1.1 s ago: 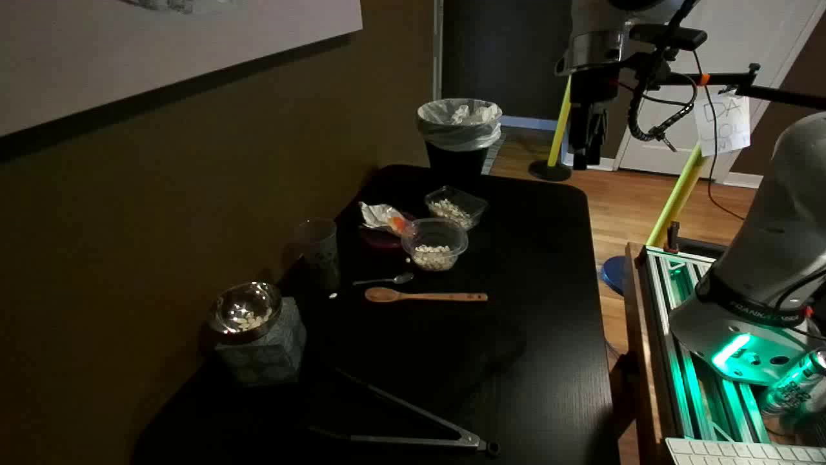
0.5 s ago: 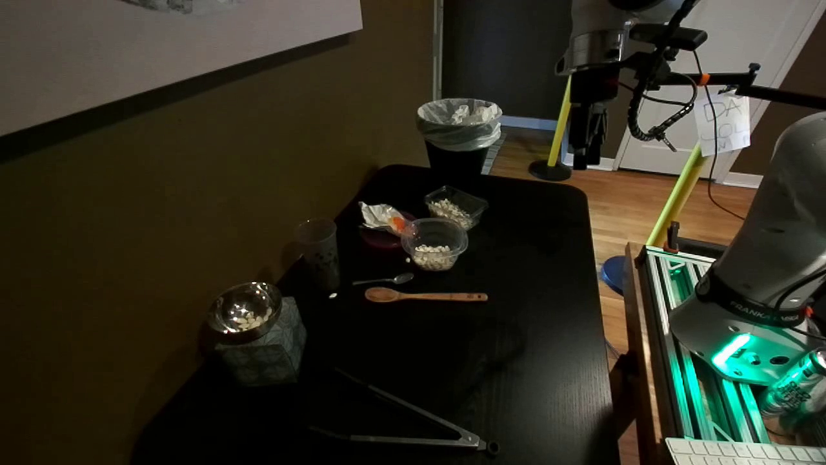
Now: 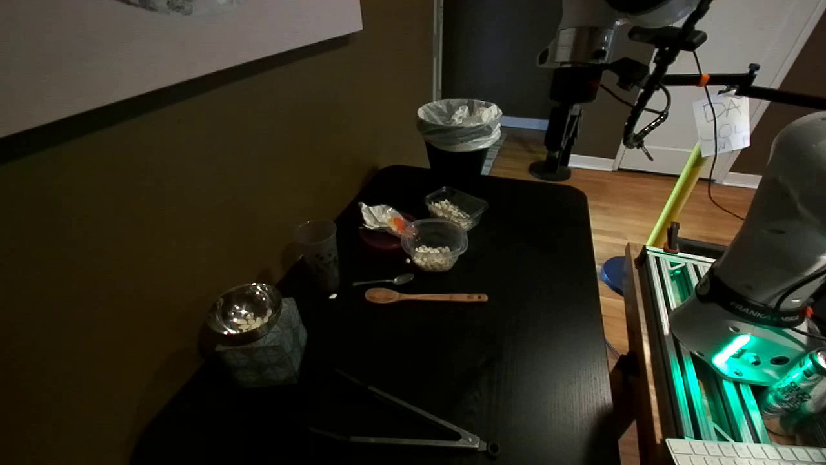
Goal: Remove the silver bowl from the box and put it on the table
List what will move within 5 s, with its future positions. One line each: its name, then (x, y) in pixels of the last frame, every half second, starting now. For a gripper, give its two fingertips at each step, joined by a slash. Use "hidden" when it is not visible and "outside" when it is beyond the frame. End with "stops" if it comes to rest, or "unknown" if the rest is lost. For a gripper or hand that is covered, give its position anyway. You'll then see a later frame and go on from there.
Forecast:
gripper: (563, 165)/(553, 172) (507, 203)/(510, 231) (501, 217)/(507, 249) (488, 215)/(491, 248) (429, 273)/(436, 326) (336, 272)/(309, 325) (332, 271)/(305, 325) (327, 265)/(296, 315) (303, 277)/(270, 325) (260, 289)/(228, 342) (258, 300)/(230, 353)

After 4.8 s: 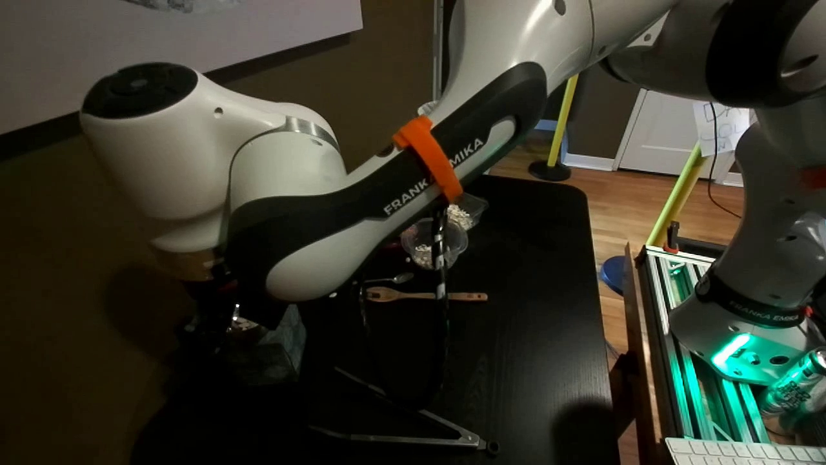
silver bowl: (245, 311) hidden hidden hidden hidden hidden (268, 267) (331, 259) (377, 280) (390, 288) (403, 295)
gripper: (257, 291)/(226, 344) (256, 310)/(232, 362) (244, 330)/(228, 365) (232, 341)/(228, 350) (220, 335)/(220, 336) (203, 316)/(202, 317) (235, 291)/(234, 292) (303, 273)/(302, 274) (348, 287)/(347, 288) (360, 294)/(359, 294) (375, 295)/(374, 295)

